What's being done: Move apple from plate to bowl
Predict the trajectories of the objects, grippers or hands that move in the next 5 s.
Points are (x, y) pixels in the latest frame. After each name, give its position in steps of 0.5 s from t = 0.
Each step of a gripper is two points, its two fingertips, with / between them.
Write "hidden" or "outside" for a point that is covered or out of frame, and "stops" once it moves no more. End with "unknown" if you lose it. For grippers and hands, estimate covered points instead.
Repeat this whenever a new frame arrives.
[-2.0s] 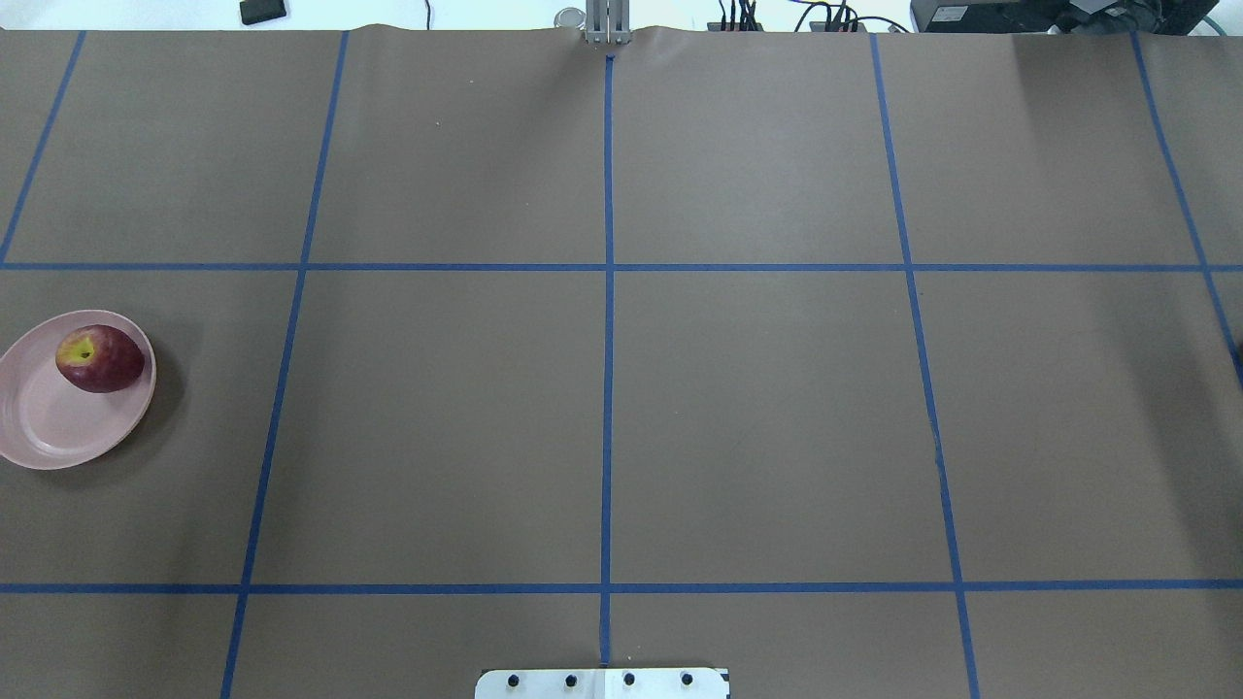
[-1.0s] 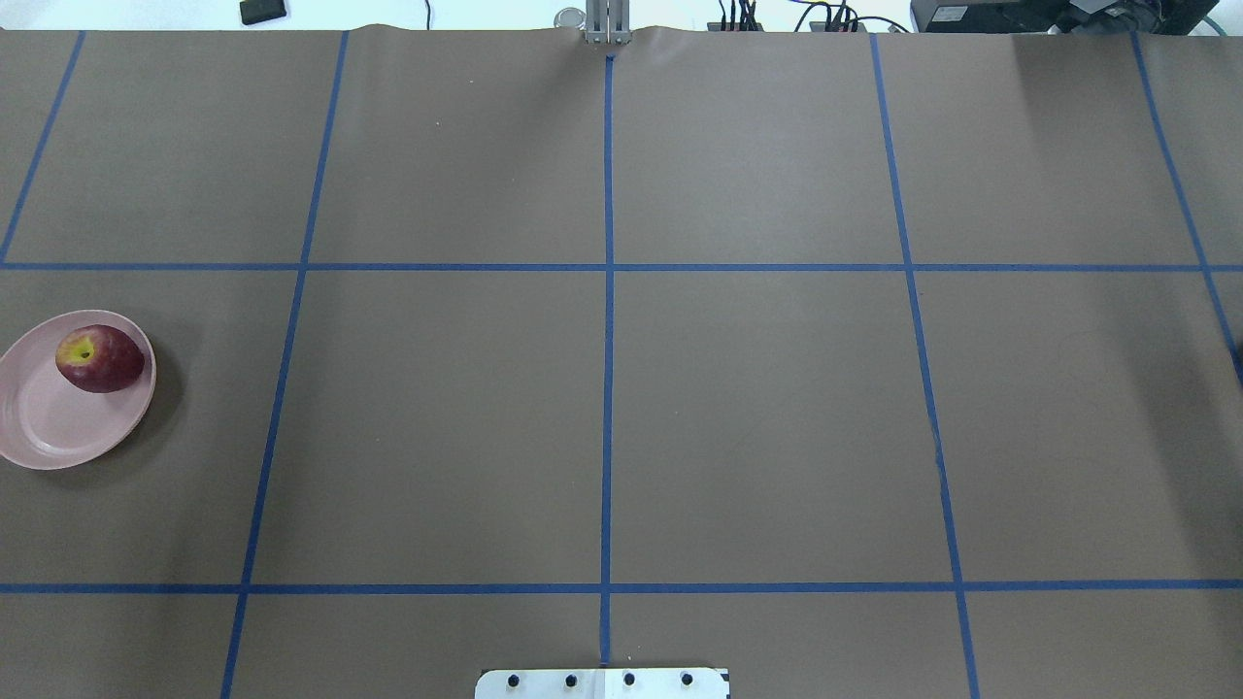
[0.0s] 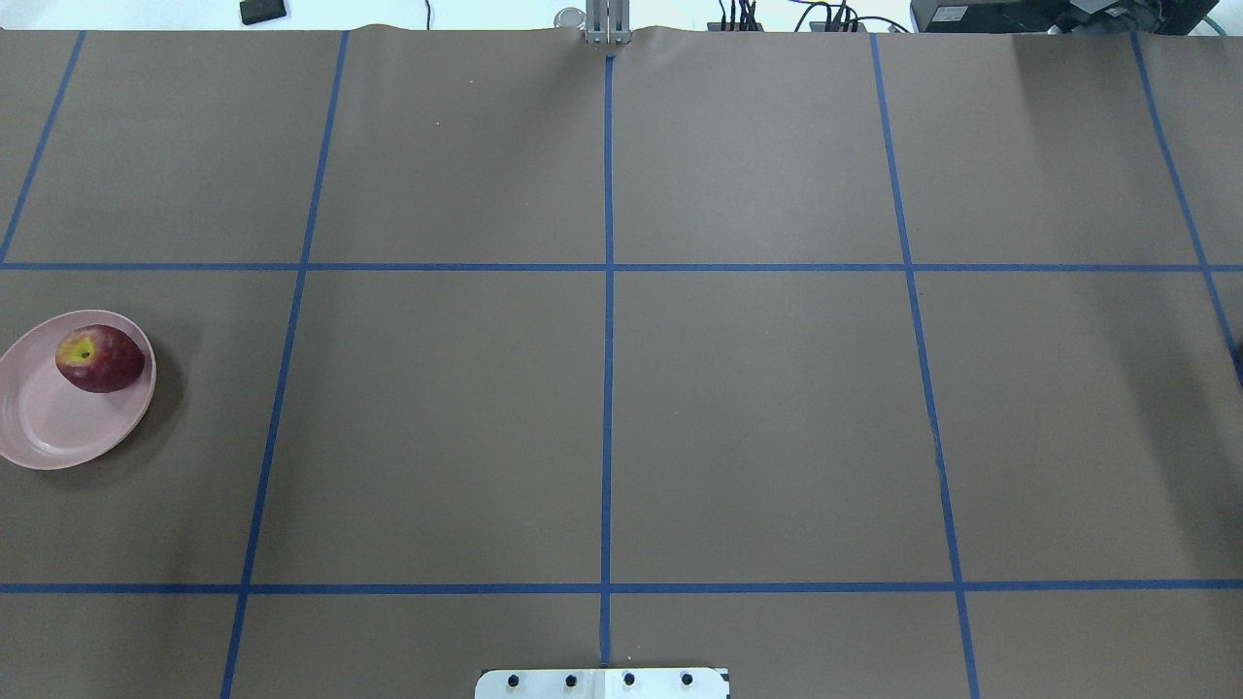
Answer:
small pink bowl: hidden hidden hidden hidden hidden hidden hidden (1239, 315) (1198, 222) (984, 162) (746, 198)
robot's right gripper: outside outside outside outside outside outside outside outside (1241, 231)/outside (1020, 176)/(1023, 177) (788, 212)/(791, 213)

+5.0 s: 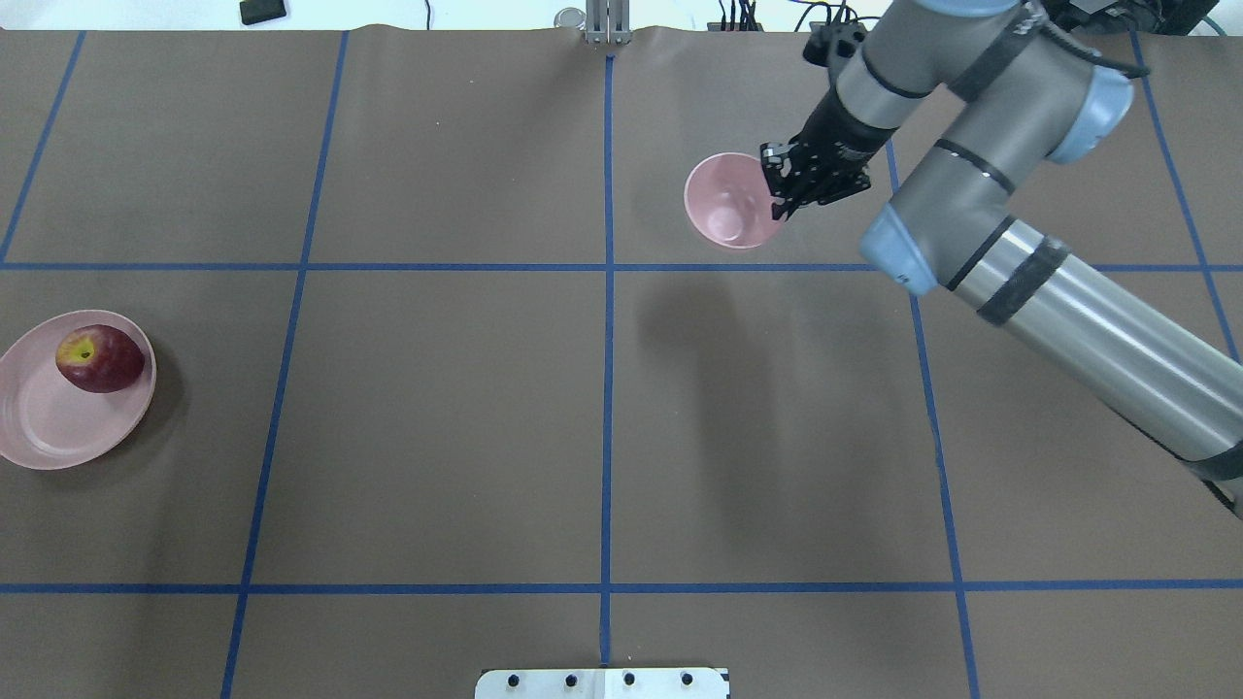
small pink bowl: (734, 200) (639, 235) (605, 245) (610, 252) stops
robot's left gripper: outside outside outside outside outside outside outside outside/(71, 311) (30, 332)/(107, 339) (35, 337)/(112, 343) (55, 327)/(131, 332)
robot's right gripper: (781, 215)/(784, 215) (683, 250)/(686, 250) (643, 255)/(646, 255) (655, 265)/(659, 265) (615, 243)/(667, 256) (681, 190)/(751, 213) (767, 175)/(836, 190) (808, 182)/(876, 190) stops

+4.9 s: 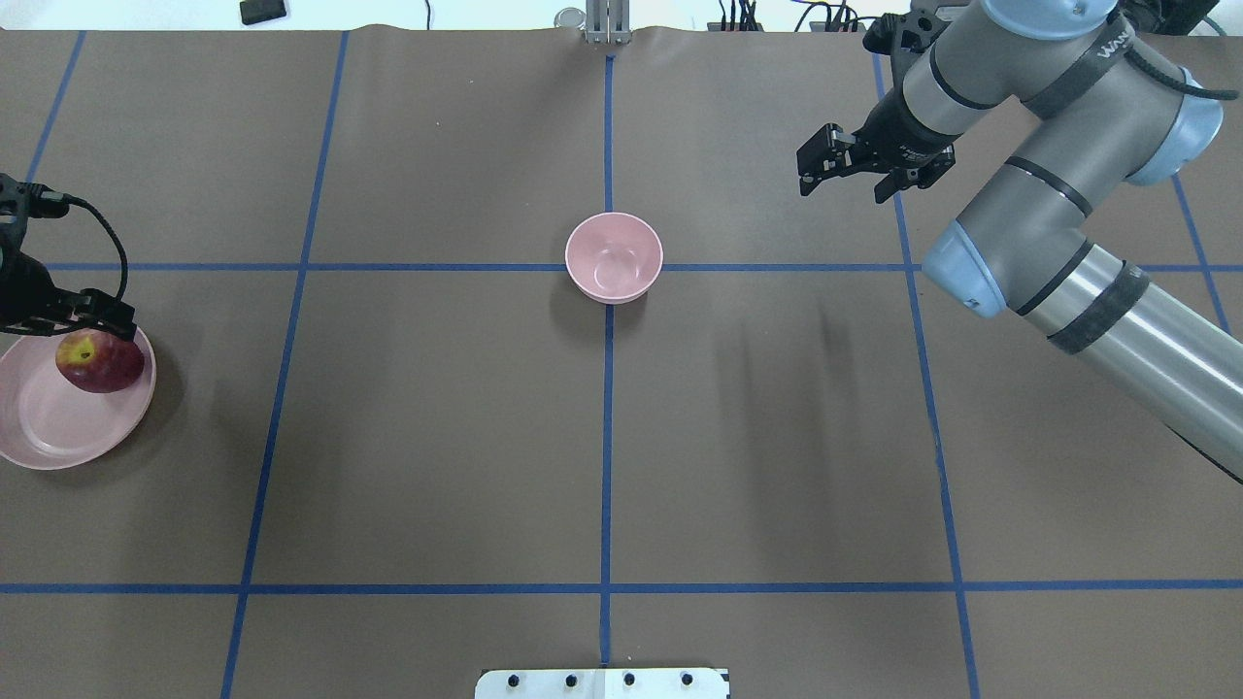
red apple: (99, 357) (99, 357) (99, 357) (99, 357) (87, 355) (71, 353) (166, 277) (392, 203) (543, 184) (590, 213) (614, 243)
robot's left gripper: (51, 328)/(127, 334) (57, 331)/(133, 336) (55, 337)/(131, 343) (65, 350)/(139, 356) (69, 357)/(131, 363) (12, 373)/(81, 377) (128, 275)/(200, 267) (366, 201)/(433, 176) (514, 192)/(574, 165) (558, 223)/(615, 201) (589, 252)/(645, 231)
robot's right gripper: (805, 191)/(874, 197) (805, 191)/(873, 198) (805, 193)/(873, 200) (805, 196)/(873, 202) (804, 196)/(873, 202) (814, 191)/(883, 199) (868, 186)/(936, 194) (936, 198)/(1003, 200) (983, 196)/(1051, 190) (997, 201)/(1065, 194) (996, 200)/(1063, 192)

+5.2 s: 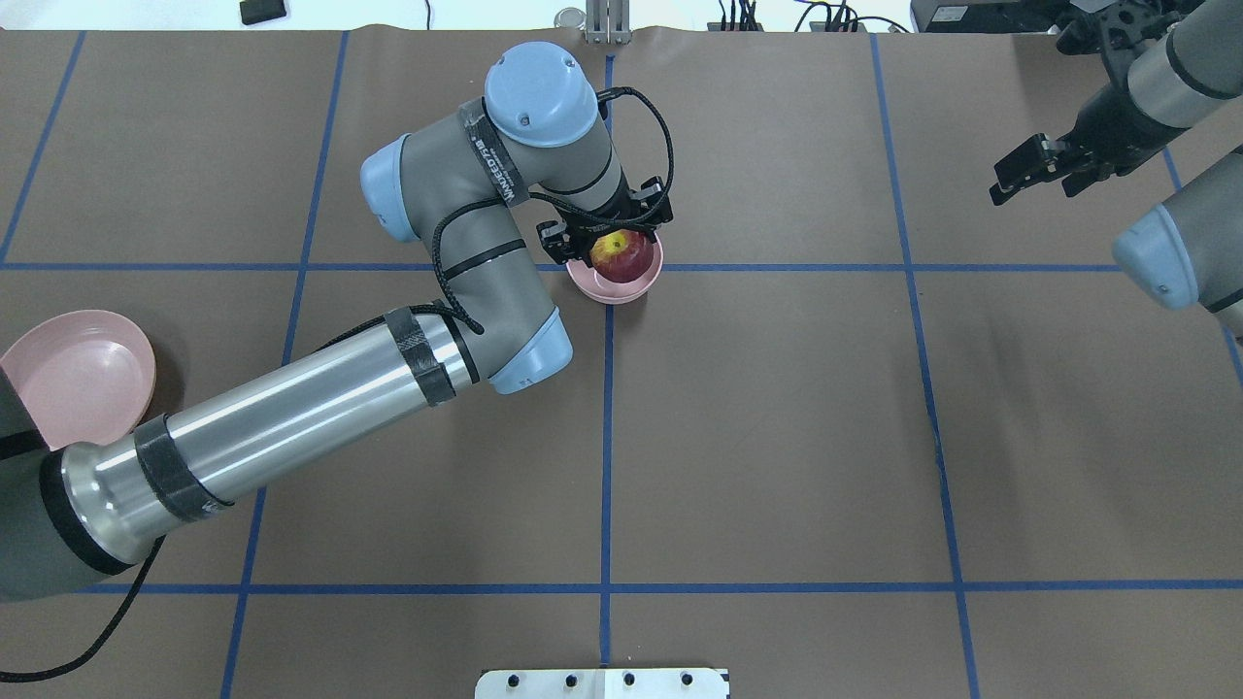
robot's left gripper: (590, 256)/(645, 235) (581, 263)/(635, 242) (575, 260)/(638, 236) (560, 251)/(627, 225) (431, 195)/(500, 172) (262, 189)/(329, 168) (64, 176)/(139, 171) outside outside outside outside
robot's right gripper: (995, 199)/(1062, 191) (992, 196)/(1059, 188) (992, 196)/(1060, 187) (993, 195)/(1061, 186) (1005, 186)/(1074, 178) (1025, 176)/(1097, 167) (1131, 170)/(1206, 154) outside outside outside outside

